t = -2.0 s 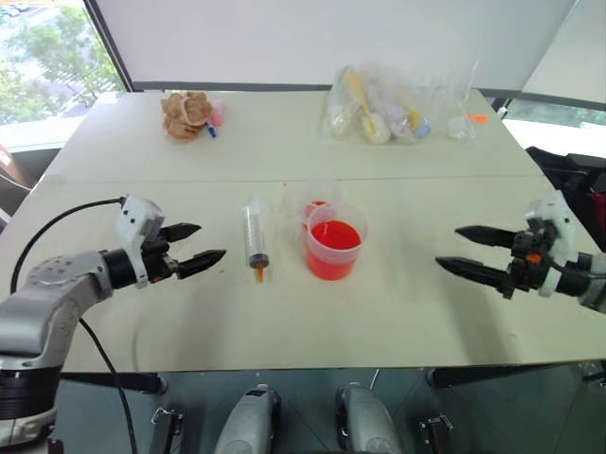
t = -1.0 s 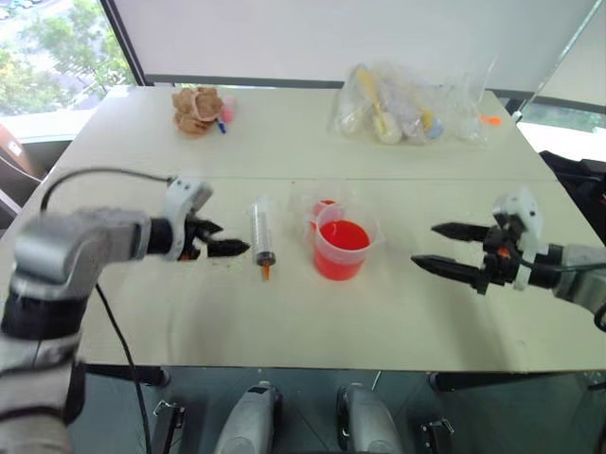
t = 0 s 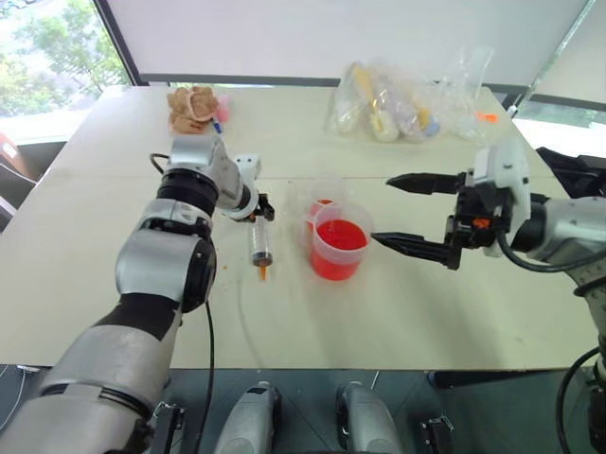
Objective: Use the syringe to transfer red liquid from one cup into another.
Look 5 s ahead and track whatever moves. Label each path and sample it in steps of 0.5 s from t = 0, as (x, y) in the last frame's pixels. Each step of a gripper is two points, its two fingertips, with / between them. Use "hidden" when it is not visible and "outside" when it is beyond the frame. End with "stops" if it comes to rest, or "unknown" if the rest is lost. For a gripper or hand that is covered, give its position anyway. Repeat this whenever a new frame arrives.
clear syringe with orange tip: (259, 235) (260, 223) (296, 195) (331, 166) (342, 144) (360, 137) (365, 166) (364, 181) (361, 184) (357, 198) (360, 195)
large plastic cup of red liquid: (337, 242) (337, 242) (343, 242) (349, 242) (343, 241) (338, 241) stops
left gripper: (272, 218)/(251, 215) (278, 204)/(258, 203) (321, 176)/(299, 167) (363, 147)/(340, 130) (374, 128)/(351, 105) (392, 121)/(365, 99) (393, 157)/(370, 135) (392, 176)/(370, 153) (386, 180)/(366, 157) (382, 191)/(364, 168) (385, 189)/(366, 167)
right gripper: (370, 235)/(385, 183) (373, 251)/(383, 197) (386, 201)/(408, 149) (399, 151)/(434, 102) (407, 123)/(448, 76) (408, 119)/(449, 72) (401, 119)/(442, 68) (394, 130)/(432, 82) (388, 148)/(423, 101) (374, 155)/(394, 121) (370, 146)/(378, 135)

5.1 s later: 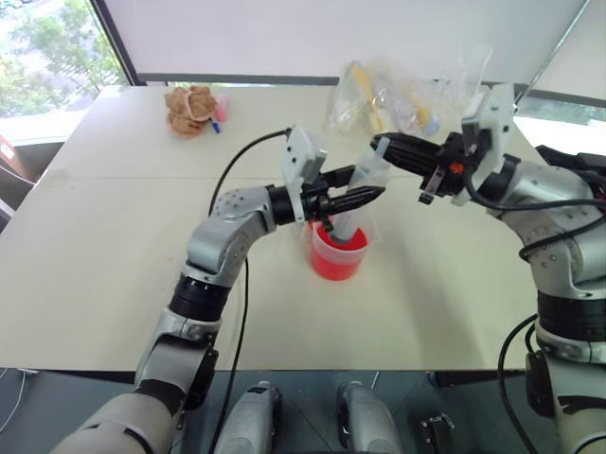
clear syringe with orange tip: (361, 194) (360, 182) (358, 170) (354, 140) (343, 108) (343, 123) (344, 138) (341, 145) (337, 145) stops
left gripper: (385, 188)/(366, 166) (384, 178)/(364, 157) (382, 167)/(360, 146) (377, 130)/(353, 112) (365, 94)/(341, 81) (364, 112)/(342, 98) (363, 131)/(344, 114) (360, 141)/(342, 123) (356, 142)/(338, 124) stops
right gripper: (370, 144)/(376, 137) (399, 143)/(408, 132) (434, 145)/(447, 131) (461, 126)/(478, 113) (442, 106)/(467, 90) (408, 98)/(431, 78) (374, 90)/(394, 65) (356, 88)/(371, 68) (348, 86)/(355, 78) (346, 87)/(352, 80) (346, 95)/(352, 87)

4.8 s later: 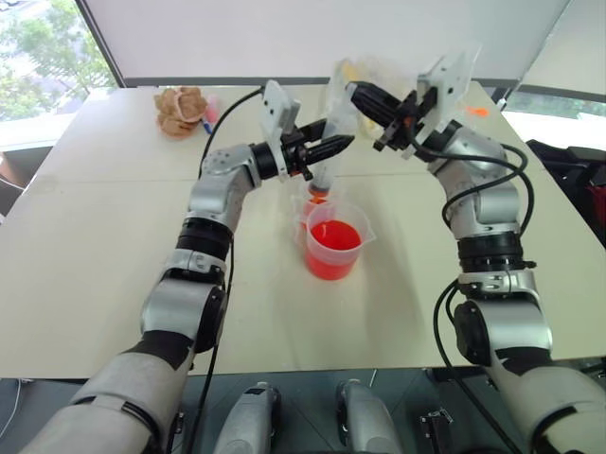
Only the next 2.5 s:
clear syringe with orange tip: (334, 144) (333, 149) (335, 143) (302, 179) (270, 215) (244, 244)
left gripper: (355, 136)/(336, 118) (355, 141)/(336, 123) (357, 128)/(336, 110) (322, 162)/(301, 150) (287, 197)/(265, 189) (259, 225)/(238, 221)
right gripper: (346, 89)/(351, 82) (347, 105)/(352, 95) (322, 123)/(354, 95) (326, 176)/(347, 142) (329, 229)/(339, 188) (332, 271)/(333, 226)

